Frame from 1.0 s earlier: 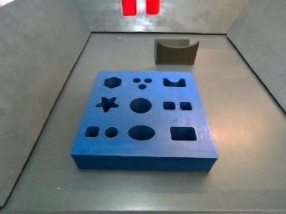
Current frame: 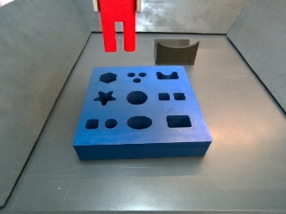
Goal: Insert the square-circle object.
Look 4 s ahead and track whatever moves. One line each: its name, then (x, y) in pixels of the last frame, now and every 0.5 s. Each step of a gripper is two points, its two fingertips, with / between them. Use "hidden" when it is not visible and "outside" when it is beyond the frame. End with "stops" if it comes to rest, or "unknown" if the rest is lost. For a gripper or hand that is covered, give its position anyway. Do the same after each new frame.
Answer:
red square-circle peg: (118, 16) (116, 40) (109, 74) (99, 92) (94, 98) (94, 102) (98, 109) (100, 112) (102, 112)
gripper: (130, 9)/(105, 9) (128, 37)/(105, 38) (122, 71)/(98, 72) (111, 94)/(86, 95) (105, 97)/(80, 98) (107, 98)/(82, 98) (111, 108)/(88, 107) (111, 111)/(89, 108) (112, 112)/(91, 110)

